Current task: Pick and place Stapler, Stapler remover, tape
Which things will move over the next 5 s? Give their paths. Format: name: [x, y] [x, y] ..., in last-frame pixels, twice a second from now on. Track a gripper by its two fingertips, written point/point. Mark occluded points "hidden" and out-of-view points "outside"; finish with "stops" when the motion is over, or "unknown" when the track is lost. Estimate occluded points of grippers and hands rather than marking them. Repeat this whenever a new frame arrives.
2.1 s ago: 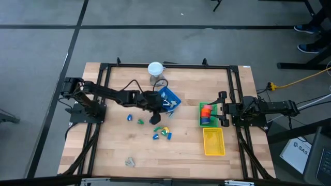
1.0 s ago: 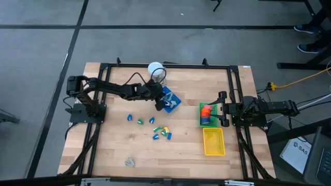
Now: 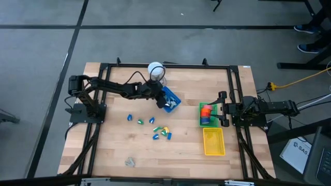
robot's left gripper: [165, 92]/[166, 94] [167, 98]/[168, 100] [168, 106]/[169, 109] [164, 125]/[164, 127] [153, 145]/[153, 147] [147, 153]/[146, 155] [143, 155]/[142, 157] [134, 161]/[133, 163] [135, 160]/[134, 162] [134, 156]/[133, 158] [131, 156]/[131, 156]

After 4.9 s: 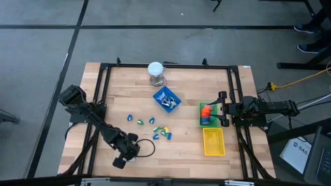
white staple remover: [130, 159] [137, 153] [149, 138] [150, 135] [150, 136] [150, 136] [150, 136] [150, 136] [151, 136] [153, 132] [159, 121]
robot's left gripper: [131, 156]/[131, 156] [138, 150]/[138, 150] [149, 136]/[149, 136] [150, 132]/[150, 133] [150, 134]/[150, 137] [149, 131]/[149, 134] [148, 132]/[149, 135] [149, 133]/[149, 135] [150, 134]/[150, 134] [151, 134]/[151, 134] [162, 125]/[162, 125]

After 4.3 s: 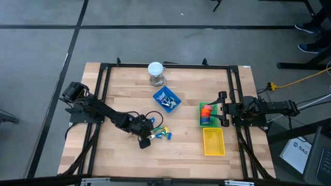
white staple remover: [151, 136] [157, 125] [163, 114] [169, 103] [168, 103] stops
robot's left gripper: [151, 134]/[151, 134] [157, 130]/[157, 130] [168, 113]/[168, 113] [169, 101]/[169, 101] [167, 97]/[167, 97] [167, 97]/[167, 98] [163, 100]/[164, 102] [143, 101]/[143, 101] [130, 102]/[130, 102] [124, 108]/[124, 108] [128, 117]/[128, 117]

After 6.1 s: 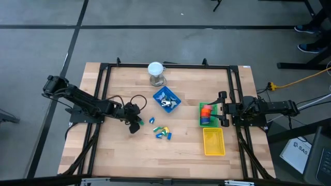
blue pencil sharpener: hidden hidden hidden [136, 119] [136, 119] [139, 122] [147, 129] [154, 135] [157, 137] [158, 137] hidden
green pencil sharpener: [140, 122] [140, 122] [140, 122] [140, 122] [140, 122] [144, 125] [150, 132] [157, 139] [160, 142] stops
blue pencil sharpener: [152, 120] [152, 120] [152, 120] [152, 120] [152, 120] [152, 120] hidden hidden [156, 120] [159, 126] [164, 134]
green pencil sharpener: [157, 129] [157, 129] [157, 129] [157, 129] [157, 129] [157, 129] [159, 130] [161, 130] [162, 131] [163, 132] [167, 136]
yellow pencil sharpener: [166, 130] [166, 130] [166, 130] [166, 130] [166, 130] [166, 130] [167, 129] [169, 129] [169, 129] [170, 129] [174, 131]
green pencil sharpener: [164, 133] [164, 133] [164, 133] [164, 133] [164, 133] [164, 133] [165, 134] [166, 134] [167, 134] [167, 135] [171, 138]
blue pencil sharpener: [159, 136] [159, 136] [159, 136] [159, 136] [159, 136] [159, 136] [161, 137] [163, 138] [163, 139] [163, 139] [164, 142]
robot's left gripper: [142, 120]/[142, 120] [139, 116]/[139, 116] [135, 113]/[135, 113] [134, 109]/[134, 109] [132, 115]/[132, 115] [140, 121]/[140, 121] [154, 130]/[154, 130] [163, 135]/[163, 135] [155, 120]/[155, 120] [157, 121]/[157, 121] [168, 134]/[168, 134]

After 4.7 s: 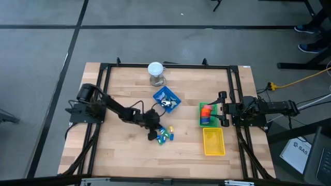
blue pencil sharpener: [158, 137] hidden hidden [158, 136] [162, 133] [165, 131] stops
blue pencil sharpener: [162, 129] [166, 137] [164, 138] [164, 137] [167, 136] stops
green pencil sharpener: [164, 132] [169, 139] stops
green pencil sharpener: [167, 135] [173, 140] stops
blue pencil sharpener: [163, 139] [164, 143] [164, 144] [165, 144] [167, 146] stops
robot's left gripper: [162, 128]/[162, 128] [170, 136]/[170, 136] [159, 129]/[159, 129] [151, 141]/[151, 141] [164, 142]/[164, 142] [167, 139]/[167, 139] [158, 132]/[158, 132] [148, 123]/[148, 123] [140, 117]/[140, 117] [137, 114]/[137, 114] [135, 112]/[135, 112]

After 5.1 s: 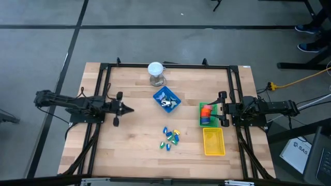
green basket with tape rolls: [208, 115] [208, 115] [208, 115] [208, 115] [208, 115] [208, 115] [208, 115] [208, 115] [208, 115] [207, 105] [206, 99]
robot's right gripper: [208, 115]/[207, 105] [208, 115]/[207, 105] [208, 115]/[207, 105] [209, 116]/[208, 106] [211, 114]/[208, 106] [206, 103]/[207, 96] [198, 106]/[202, 100] [204, 119]/[206, 115] [208, 124]/[208, 124] [208, 117]/[208, 117] [209, 99]/[209, 99]

